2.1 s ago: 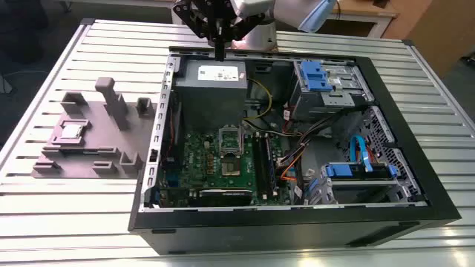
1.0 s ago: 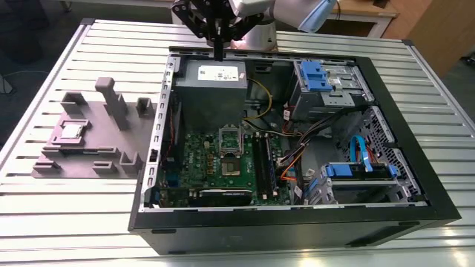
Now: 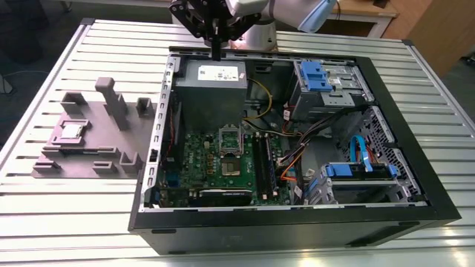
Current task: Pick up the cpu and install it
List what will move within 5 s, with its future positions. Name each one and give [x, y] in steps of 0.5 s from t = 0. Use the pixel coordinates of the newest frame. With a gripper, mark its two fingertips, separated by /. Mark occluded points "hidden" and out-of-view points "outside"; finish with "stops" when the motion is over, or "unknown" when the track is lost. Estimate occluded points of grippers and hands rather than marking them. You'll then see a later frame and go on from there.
gripper: [218, 60]/[217, 60] [216, 60]/[216, 60] [209, 60]/[208, 60] [207, 60]/[207, 60] [206, 60]/[205, 60] [205, 60]/[205, 60] [204, 60]/[204, 60] stops

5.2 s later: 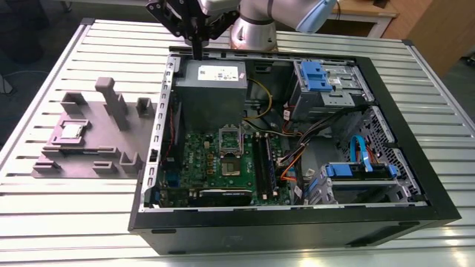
gripper: [199, 59]/[199, 59] [198, 59]/[198, 59] [196, 59]/[196, 59] [194, 59]/[194, 59] [193, 59]/[192, 59] [191, 59]/[191, 59] [189, 59]/[189, 59] [187, 59]/[187, 59] [186, 59]/[185, 59] stops

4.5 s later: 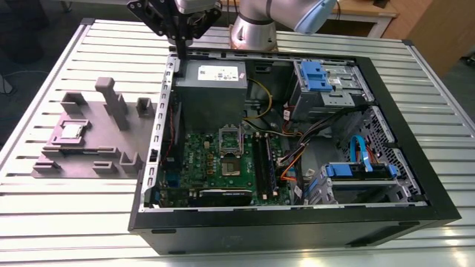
gripper: [184, 59]/[184, 59] [183, 59]/[183, 59] [182, 59]/[182, 59] [181, 59]/[181, 59] [180, 59]/[180, 59] [179, 59]/[179, 59] [178, 59]/[177, 59] [176, 59]/[176, 59] [175, 59]/[175, 59] stops

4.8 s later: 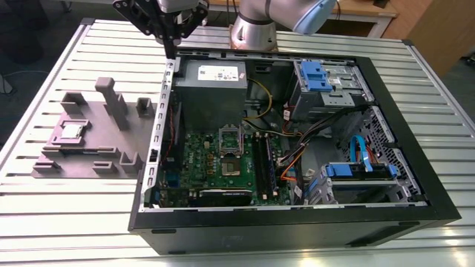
gripper: [173, 59]/[173, 59] [172, 59]/[172, 59] [171, 59]/[170, 59] [170, 59]/[169, 59] [168, 59]/[168, 59] [167, 59]/[167, 59] [166, 59]/[165, 59] [164, 59]/[164, 59] [162, 59]/[162, 59] stops

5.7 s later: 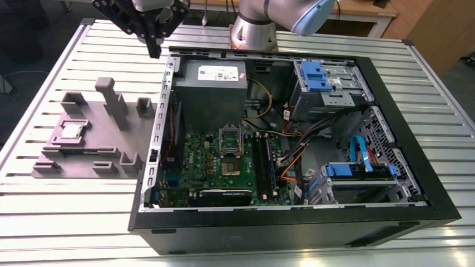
gripper: [157, 59]/[157, 58] [156, 58]/[155, 58] [154, 59]/[154, 58] [153, 59]/[153, 58] [152, 59]/[152, 59] [151, 59]/[151, 59] [150, 59]/[150, 59] [149, 59]/[149, 59] stops

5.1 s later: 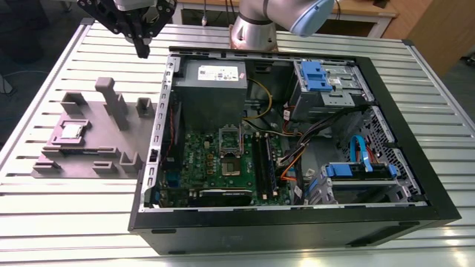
gripper: [146, 59]/[145, 59] [145, 59]/[144, 59] [144, 59]/[143, 59] [143, 59]/[143, 59] [142, 59]/[142, 59] [142, 59]/[141, 59] [141, 59]/[140, 59] [139, 59]/[138, 58] [137, 58]/[137, 58] [135, 58]/[135, 58] [132, 58]/[131, 58]

